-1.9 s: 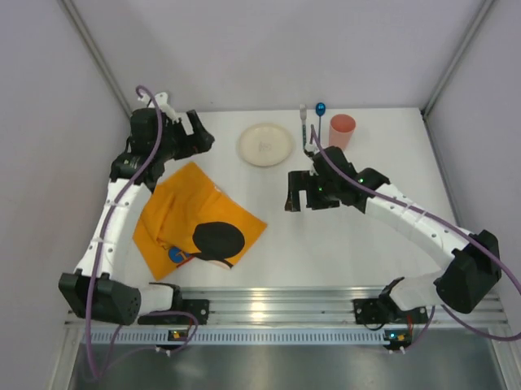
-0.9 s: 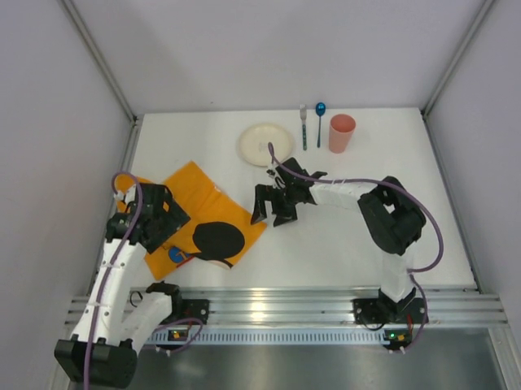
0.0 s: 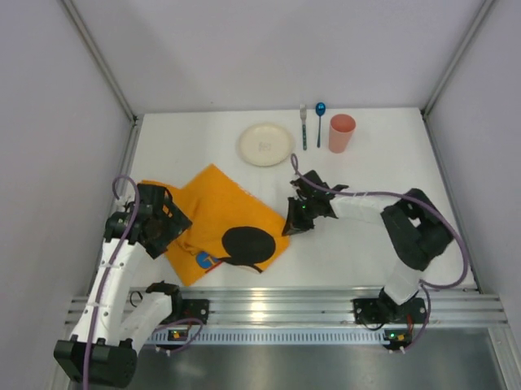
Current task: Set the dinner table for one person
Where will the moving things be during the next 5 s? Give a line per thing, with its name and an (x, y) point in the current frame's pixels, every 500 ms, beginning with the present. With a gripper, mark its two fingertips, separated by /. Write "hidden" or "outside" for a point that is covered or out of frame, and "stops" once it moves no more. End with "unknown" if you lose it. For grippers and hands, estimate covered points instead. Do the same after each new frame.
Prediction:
orange Mickey Mouse placemat: (217, 223) (254, 230) (259, 230) (265, 228) (270, 220) (271, 219) (267, 223) (262, 219) (260, 223) (258, 231) (259, 230)
robot's left gripper: (167, 248)/(188, 228) (178, 265)/(198, 247) (209, 265)/(219, 258) (221, 259)/(221, 259) (201, 233)/(201, 233) (188, 238)/(188, 238) (172, 243)/(172, 243) (181, 227)/(181, 227) (169, 229)/(172, 227) (170, 233)/(188, 221) (188, 214)/(202, 203)
robot's right gripper: (283, 233)/(283, 233) (325, 236)/(325, 236) (332, 233)/(332, 233) (341, 231)/(341, 231) (363, 235)/(363, 236) (372, 253)/(372, 254) (353, 270)/(353, 271) (352, 259)/(352, 260) (349, 236)/(374, 250) (337, 215)/(347, 221) (320, 211)/(321, 211)

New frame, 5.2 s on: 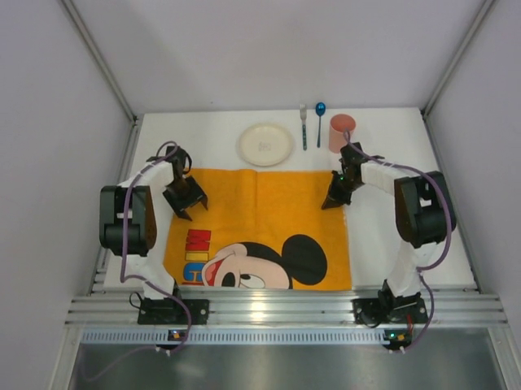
cream plate: (265, 145) (265, 145) (265, 145) (265, 145) (266, 144) (269, 141) (270, 210) (260, 232) stops
robot's left gripper: (192, 219)/(206, 209) (194, 218)/(208, 209) (196, 167)/(217, 152) (220, 157)/(238, 144) (246, 156)/(251, 152) (246, 152)/(246, 152) (243, 213)/(243, 213) (228, 240)/(240, 235) (226, 224)/(243, 217) (223, 206)/(240, 202) (225, 207)/(241, 204)
robot's right gripper: (324, 207)/(324, 207) (344, 191)/(344, 191) (343, 165)/(349, 169) (351, 193)/(359, 197) (362, 211)/(372, 215) (363, 212)/(367, 214) (351, 214)/(363, 219) (346, 218)/(357, 222) (332, 183)/(357, 191) (335, 104)/(361, 114) (343, 122)/(363, 131)

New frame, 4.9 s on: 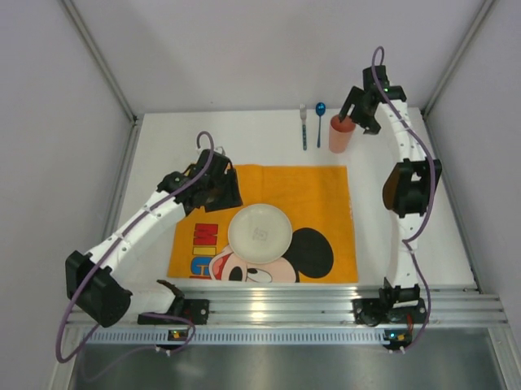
pink cup: (341, 133) (342, 132) (339, 132) (320, 178) (321, 185) stops
blue spoon: (320, 124) (320, 124) (320, 124) (320, 124) (320, 124) (320, 124) (320, 124) (320, 124) (321, 124) (330, 124) (331, 124)
robot's left gripper: (225, 206)/(241, 203) (236, 200)/(251, 197) (244, 195)/(258, 192) (246, 192)/(261, 189) (245, 190)/(259, 188) (244, 190)/(258, 188) (236, 185)/(250, 183) (218, 177)/(232, 174) (201, 180)/(214, 176) (196, 182)/(208, 178) (196, 182)/(208, 178)
robot's right gripper: (342, 122)/(364, 132) (354, 133)/(355, 134) (351, 127)/(352, 128) (332, 174)/(333, 174) (327, 181)/(335, 181) (316, 135)/(343, 136) (315, 134)/(337, 137) (315, 129)/(336, 133) (313, 135)/(335, 137) (336, 135)/(347, 139) (335, 135)/(344, 138)

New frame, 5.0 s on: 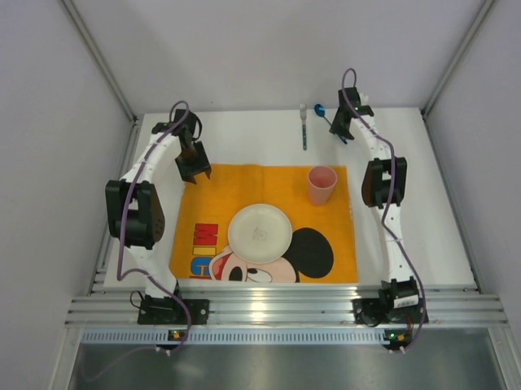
blue spoon: (331, 124) (326, 124) (326, 127) (326, 137) (331, 154) (329, 150) (330, 143) (332, 141) (359, 125) (364, 169) (337, 227)
robot's left gripper: (196, 182)/(208, 178) (196, 182)/(208, 178) (196, 182)/(208, 177) (201, 182)/(212, 177) (206, 186)/(217, 182) (216, 189)/(227, 185) (219, 183)/(231, 180) (219, 183)/(231, 180) (222, 183)/(233, 180) (221, 190)/(233, 187) (228, 187)/(239, 185)
robot's right gripper: (334, 135)/(343, 138) (329, 139)/(333, 140) (327, 143)/(328, 143) (326, 148)/(327, 148) (333, 175)/(334, 175) (328, 167)/(334, 167) (331, 157)/(331, 157) (333, 153)/(333, 153) (359, 123)/(359, 123) (358, 158)/(359, 158) (341, 229)/(342, 229)

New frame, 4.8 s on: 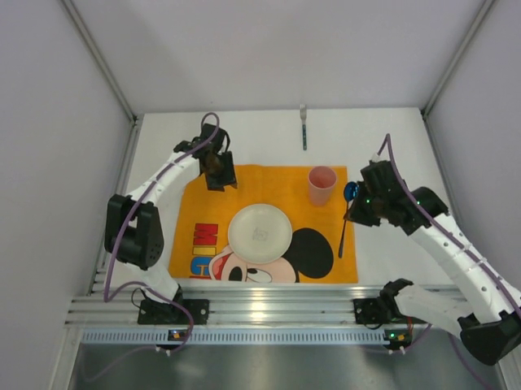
blue spoon: (346, 218) (318, 244) (305, 237) (299, 237) stops
robot's left gripper: (225, 190)/(236, 187) (233, 189)/(244, 186) (234, 184)/(246, 182) (264, 146)/(275, 143) (300, 137)/(315, 133) (308, 136)/(323, 132) (303, 129)/(319, 124) (303, 132)/(318, 130) (280, 134)/(294, 132) (312, 120)/(321, 116) (316, 135)/(323, 130)
robot's right gripper: (347, 216)/(347, 216) (319, 243)/(319, 243) (305, 231)/(305, 231) (295, 212)/(315, 213) (319, 214)/(341, 214) (331, 213)/(353, 214) (338, 218)/(358, 219) (341, 217)/(360, 218) (339, 211)/(358, 213) (346, 217)/(365, 220) (351, 222)/(370, 225)

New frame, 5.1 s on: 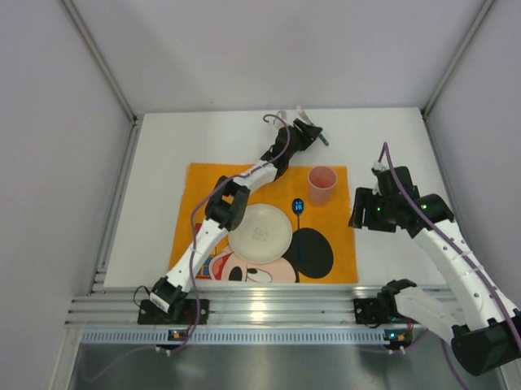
green-handled fork: (313, 126) (313, 126) (313, 126) (312, 126) (311, 126) (318, 124) (318, 105) (264, 107) (240, 149) (236, 156) (239, 151)
robot's left gripper: (313, 135)/(320, 129) (310, 135)/(318, 129) (258, 98)/(275, 86) (204, 154)/(228, 141) (199, 165)/(223, 152) (191, 171)/(216, 158) (189, 175)/(215, 164) (186, 176)/(212, 168) (205, 140)/(225, 131) (224, 150)/(235, 137) (235, 149)/(239, 142)
robot's right gripper: (351, 223)/(370, 225) (347, 200)/(366, 201) (313, 104)/(335, 104) (310, 131)/(329, 133) (314, 135)/(317, 135) (317, 136)/(318, 136) (344, 93)/(345, 93) (243, 153)/(243, 153) (244, 166)/(245, 166) (244, 166)/(245, 166) (248, 162)/(249, 162)

